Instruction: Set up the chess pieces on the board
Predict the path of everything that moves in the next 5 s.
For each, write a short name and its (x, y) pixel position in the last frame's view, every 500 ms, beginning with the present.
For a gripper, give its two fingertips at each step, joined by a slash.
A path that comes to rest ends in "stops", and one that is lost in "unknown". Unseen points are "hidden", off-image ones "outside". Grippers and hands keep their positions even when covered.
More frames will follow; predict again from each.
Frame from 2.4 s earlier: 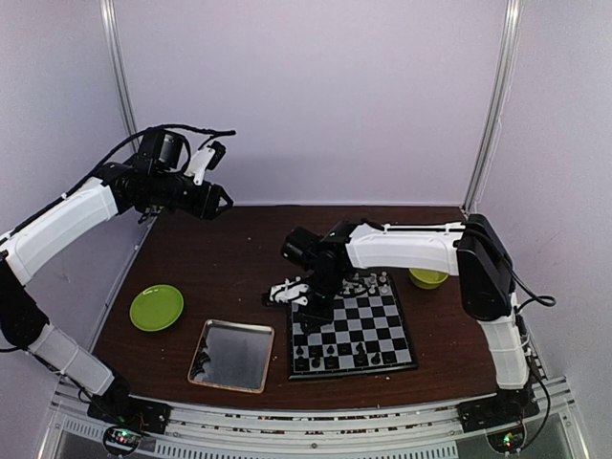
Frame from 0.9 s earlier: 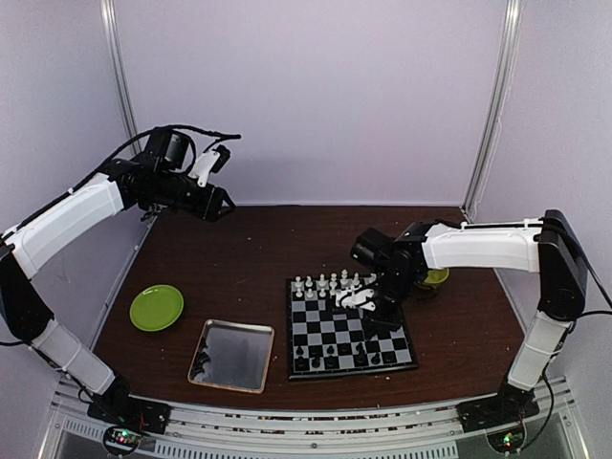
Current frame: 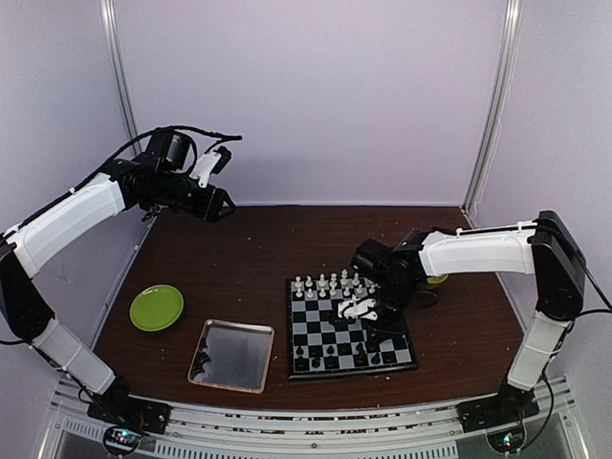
tall black chess piece: (203, 359) (203, 359) (203, 359) (203, 359) (203, 359) (207, 359) (213, 360) (212, 360) (213, 363) (244, 333) (301, 307)
robot's left gripper: (220, 204)/(235, 210) (222, 205)/(236, 211) (222, 257)/(233, 262) (194, 336)/(206, 344) (200, 351)/(208, 357) (209, 355)/(216, 360) (211, 356)/(219, 363) (213, 337)/(224, 347) (208, 353)/(215, 359) (228, 340)/(231, 342) (309, 295)/(312, 297)
robot's right gripper: (370, 345)/(370, 342) (372, 348)/(371, 339) (392, 332)/(393, 323) (388, 327)/(388, 317) (389, 327)/(389, 316) (389, 328)/(389, 317) (389, 328)/(389, 317) (389, 329)/(389, 319) (389, 330)/(389, 320) (389, 330)/(389, 320) (402, 310)/(403, 300)

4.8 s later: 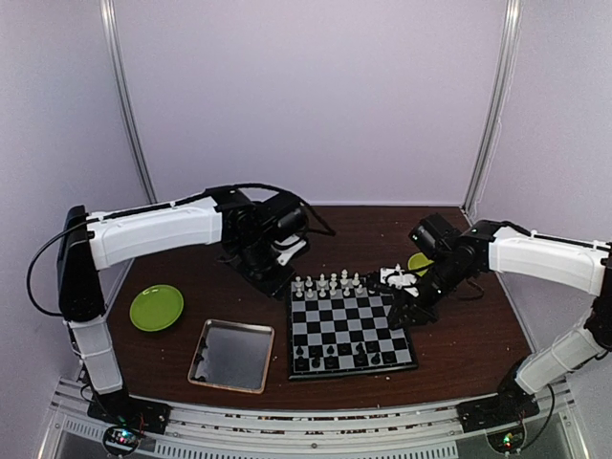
tall black chess piece: (281, 297) (326, 318) (331, 325) (331, 325) (331, 325) (327, 325) (327, 325) (331, 323) (344, 320) (347, 357) (346, 358)
robot's left gripper: (277, 294)/(279, 296) (325, 314)/(327, 316) (328, 321)/(333, 326) (323, 290)/(332, 300) (240, 202)/(255, 211) (233, 209)/(248, 218) (235, 209)/(250, 218) (238, 211)/(252, 220) stops
robot's right gripper: (391, 327)/(391, 317) (411, 299)/(413, 289) (410, 299)/(412, 289) (408, 301)/(410, 291) (360, 319)/(361, 304) (334, 322)/(335, 308) (330, 329)/(331, 316) (327, 325)/(327, 321) (348, 316)/(347, 312) (348, 356)/(347, 352) (346, 359)/(345, 355)

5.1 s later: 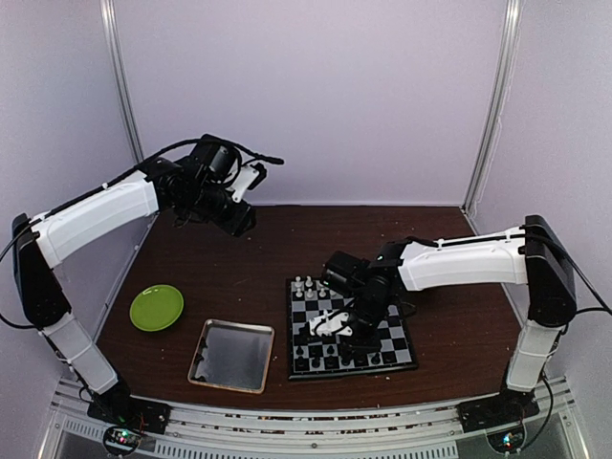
black chess pawn: (204, 344) (204, 344) (204, 344) (204, 344) (204, 344) (204, 344) hidden hidden hidden hidden (232, 338)
robot's left gripper: (240, 216)/(254, 225) (239, 219)/(252, 228) (209, 310)/(220, 316) (207, 336)/(223, 339) (205, 343)/(223, 343) (201, 340)/(220, 341) (203, 339)/(222, 339) (210, 326)/(226, 327) (211, 322)/(226, 326) (227, 324)/(235, 326) (223, 328)/(234, 332)
robot's right gripper: (346, 359)/(345, 354) (350, 346)/(348, 335) (376, 314)/(377, 303) (376, 313)/(376, 301) (376, 313)/(376, 301) (376, 314)/(376, 302) (375, 315)/(375, 303) (375, 316)/(375, 304) (376, 318)/(376, 306) stops

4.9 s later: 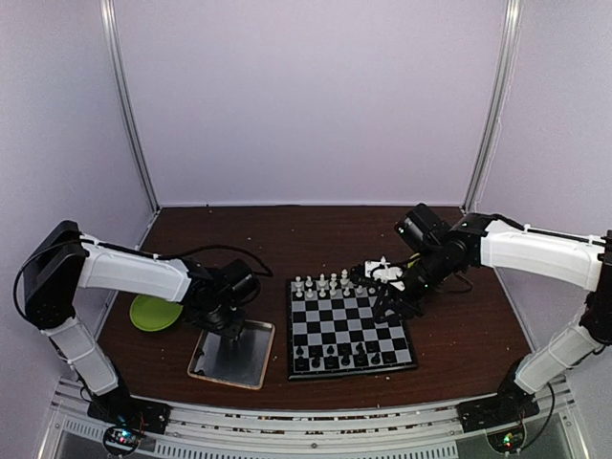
black chess pawn: (231, 339) (238, 337) (237, 338) (238, 342) (269, 322) hidden hidden hidden (281, 269) hidden hidden
small black chess piece: (200, 353) (200, 353) (200, 353) (201, 355) (202, 362) stops
robot's left gripper: (223, 328)/(235, 331) (233, 323)/(241, 326) (238, 325)/(242, 326) (236, 342)/(237, 343) (267, 322)/(268, 323) (288, 320)/(289, 320) (293, 321)/(293, 321) (292, 321)/(293, 321) (283, 287)/(286, 290) (324, 264)/(328, 274) (340, 268)/(343, 276)
robot's right gripper: (376, 321)/(376, 310) (376, 321)/(376, 310) (376, 321)/(376, 310) (375, 323)/(374, 312) (342, 319)/(339, 302) (311, 324)/(307, 304) (301, 329)/(296, 310) (297, 323)/(295, 316) (318, 304)/(317, 297) (341, 284)/(341, 280) (341, 283)/(341, 279)

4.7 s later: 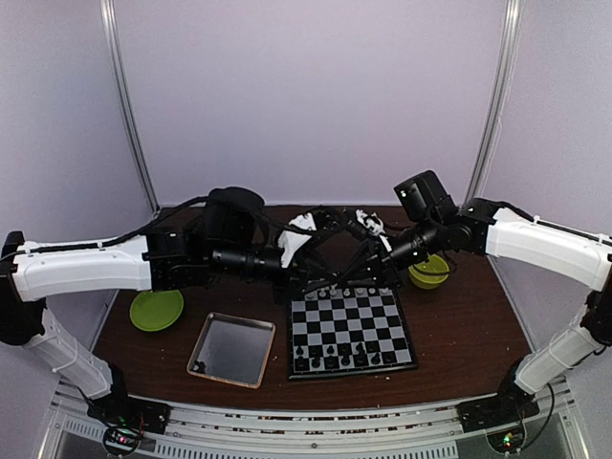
black chess pawn: hidden hidden hidden (347, 293) (357, 309) (374, 330) (386, 341) stops
robot's left gripper: (333, 268)/(337, 279) (342, 270)/(343, 274) (346, 272)/(347, 274) (352, 271)/(353, 273) (360, 307)/(360, 308) (382, 324)/(382, 326) (388, 338)/(388, 340) (388, 338)/(388, 340) (388, 341)/(388, 343) (388, 341)/(389, 347) (381, 335)/(383, 346)
robot's right gripper: (341, 283)/(341, 279) (341, 283)/(341, 279) (344, 285)/(344, 280) (383, 293)/(384, 277) (413, 269)/(419, 256) (416, 266)/(423, 253) (422, 263)/(431, 250) (430, 256)/(440, 243) stops

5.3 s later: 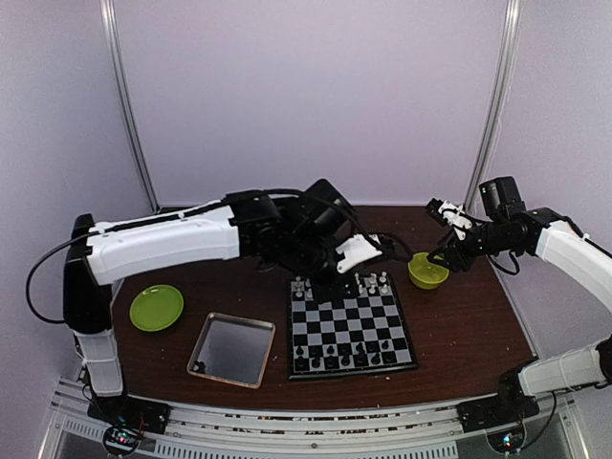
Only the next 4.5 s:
small black chess piece: (200, 365) (200, 365) (200, 365) (200, 365) (200, 365) (200, 365) (200, 365) (206, 362) (231, 345) (251, 334)
robot's left gripper: (352, 283)/(356, 296) (224, 317)/(232, 324) (190, 349)/(201, 349) (196, 360)/(206, 356) (198, 359)/(208, 356) (198, 361)/(209, 358) (196, 367)/(207, 363) (208, 360)/(213, 359) (228, 348)/(233, 349) (250, 322)/(254, 325)
robot's right gripper: (429, 258)/(438, 245) (426, 261)/(435, 248) (425, 264)/(433, 252) (424, 266)/(432, 253) (424, 267)/(432, 255) (424, 270)/(431, 257) (424, 270)/(431, 258) (423, 271)/(431, 259) (422, 271)/(430, 259) (368, 280)/(371, 273)

